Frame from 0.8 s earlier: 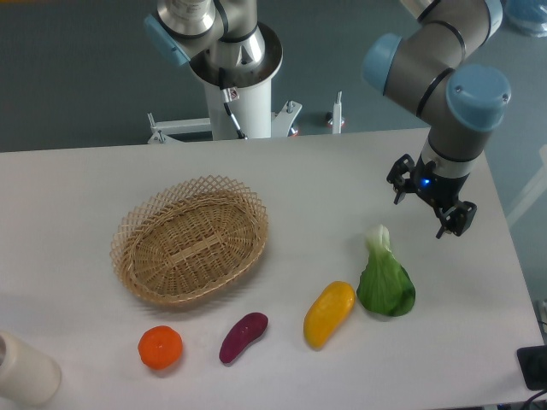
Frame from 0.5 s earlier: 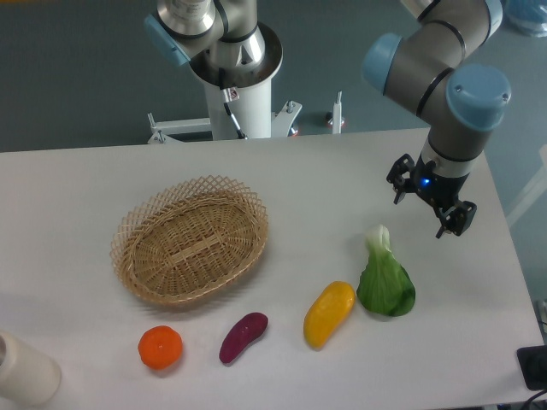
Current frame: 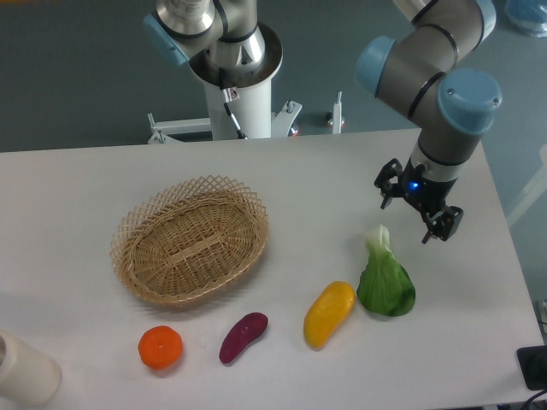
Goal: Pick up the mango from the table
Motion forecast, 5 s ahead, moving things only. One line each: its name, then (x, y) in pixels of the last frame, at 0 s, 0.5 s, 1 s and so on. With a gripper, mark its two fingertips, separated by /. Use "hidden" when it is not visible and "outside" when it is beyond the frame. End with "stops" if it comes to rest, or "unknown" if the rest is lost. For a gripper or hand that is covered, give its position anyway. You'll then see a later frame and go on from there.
yellow mango: (329, 314) (329, 314) (329, 314) (329, 314) (329, 314) (329, 314) (328, 314) (330, 311) (346, 298) (368, 281) (391, 264)
gripper: (424, 240)/(386, 208) (396, 249)/(354, 222) (367, 280)/(323, 256) (354, 314)/(312, 289) (344, 321)/(303, 295) (346, 319)/(307, 294) (342, 321)/(305, 298) (337, 317)/(315, 302) (358, 300)/(334, 284) (393, 278)/(368, 261) (407, 271)/(379, 253)

